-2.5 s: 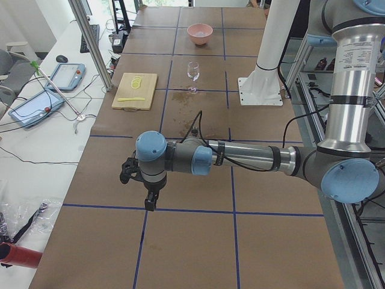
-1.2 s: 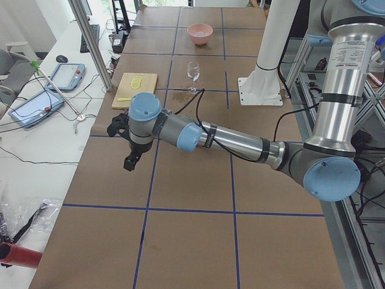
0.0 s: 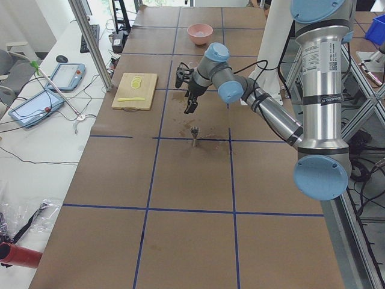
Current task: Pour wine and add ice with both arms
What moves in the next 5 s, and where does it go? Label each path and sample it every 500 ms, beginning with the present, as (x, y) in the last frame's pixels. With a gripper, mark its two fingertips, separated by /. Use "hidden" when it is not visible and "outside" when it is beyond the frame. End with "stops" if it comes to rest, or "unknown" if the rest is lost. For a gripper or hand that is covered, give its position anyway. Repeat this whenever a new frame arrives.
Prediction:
robot's left gripper: (185, 113)/(186, 98) (199, 123)/(196, 108) (212, 128)/(208, 115) (215, 133)/(211, 120) (210, 135)/(207, 122) (207, 139)/(205, 127) (204, 142)/(201, 130) (195, 141)/(192, 129) (192, 142)/(189, 131) stops

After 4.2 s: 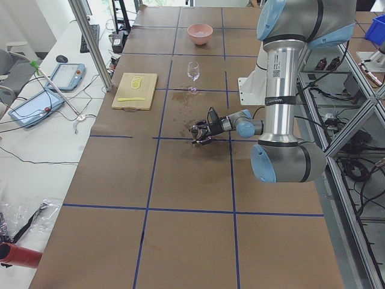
steel jigger: (194, 136) (194, 136) (194, 136) (194, 135) (194, 131) (194, 126) (193, 120) (189, 102) (187, 90) (186, 80) (187, 74)
robot's left gripper: (192, 142)/(189, 131) (192, 143)/(190, 132) (192, 143)/(190, 133) (192, 143)/(190, 134) (190, 142)/(189, 137) (190, 135)/(189, 132) (189, 125)/(189, 122) (184, 106)/(184, 103) (181, 96)/(181, 94) (181, 85)/(181, 82) (183, 80)/(184, 77)

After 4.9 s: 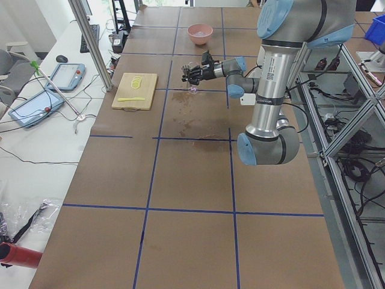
steel jigger: (186, 75) (188, 72) (189, 68) (190, 66) (190, 66) (191, 66) (190, 65) (190, 64) (189, 62) stops
robot's left gripper: (182, 81)/(183, 78) (184, 75)/(184, 73) (184, 70)/(185, 68) (184, 70)/(185, 68) (185, 71)/(186, 70) (185, 68)/(187, 68) (185, 67)/(187, 68) (184, 66)/(186, 67) (184, 64)/(185, 66) (183, 61)/(184, 64) (182, 61)/(183, 64)
robot's right gripper: (187, 5)/(188, 1) (191, 8)/(192, 4) (192, 9)/(194, 6) stops

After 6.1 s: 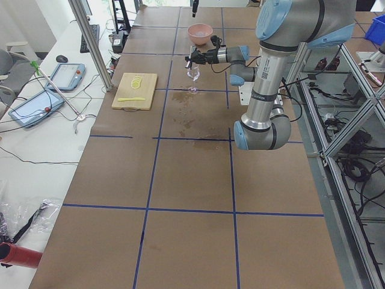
robot's right gripper: (194, 18)/(196, 13) (196, 23)/(197, 17) (197, 27)/(198, 21) (199, 32)/(199, 25) (200, 34)/(200, 27) (200, 35)/(200, 28) (200, 36)/(199, 30) (200, 36)/(200, 31) (201, 37)/(200, 33) (201, 35)/(201, 34) (199, 29)/(199, 27)

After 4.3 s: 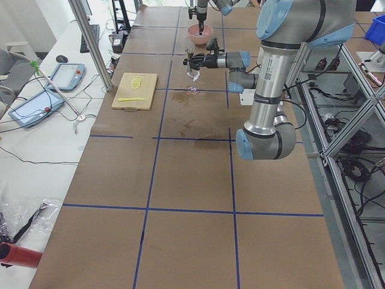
steel jigger: (189, 61) (189, 61) (189, 68) (190, 82) (190, 98) (191, 113) (189, 122) (188, 131) (190, 133) (192, 135) (194, 135)
clear ice cube: hidden (199, 31) (197, 24) (196, 20) (194, 20) (190, 20) (190, 24) stops
robot's left gripper: (184, 64)/(185, 62) (184, 64)/(185, 62) (184, 70)/(185, 68) (184, 86)/(185, 83) (186, 103)/(187, 100) (186, 116)/(187, 114) (186, 126)/(186, 123) (184, 135)/(184, 132) (185, 139)/(185, 136) (186, 138)/(186, 135) (189, 138)/(189, 136)
robot's right gripper: (201, 36)/(201, 34) (200, 32)/(200, 30) (197, 24)/(197, 23) (196, 20)/(196, 19) (194, 20)/(194, 19) (190, 21)/(191, 20) (190, 26)/(191, 26) (191, 29)/(191, 29) (190, 29)/(191, 29) (188, 27)/(189, 27) (188, 27)/(188, 27)

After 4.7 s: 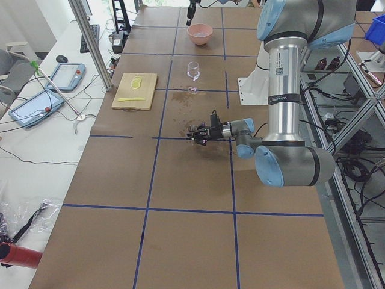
clear ice cube: (188, 26) (189, 27) (189, 28) (190, 29) (191, 31) (191, 34) (190, 38) (189, 41) (188, 44) (188, 47) (188, 50)
robot's left gripper: (187, 138)/(187, 135) (190, 139)/(191, 136) (192, 139)/(192, 136) (193, 139)/(193, 136) (193, 139)/(193, 136) (193, 141)/(194, 133) (195, 143)/(195, 130) (196, 143)/(197, 131) (199, 147)/(201, 134) (205, 146)/(207, 133) (211, 143)/(213, 130)
robot's right gripper: (188, 27)/(188, 27) (188, 27)/(188, 27) (189, 28)/(189, 28) (190, 30)/(190, 30) (191, 32)/(191, 32) (191, 35)/(191, 35) (190, 39)/(190, 39) (189, 41)/(189, 41) (187, 45)/(188, 44) (187, 47)/(188, 46) (188, 51)/(188, 50)

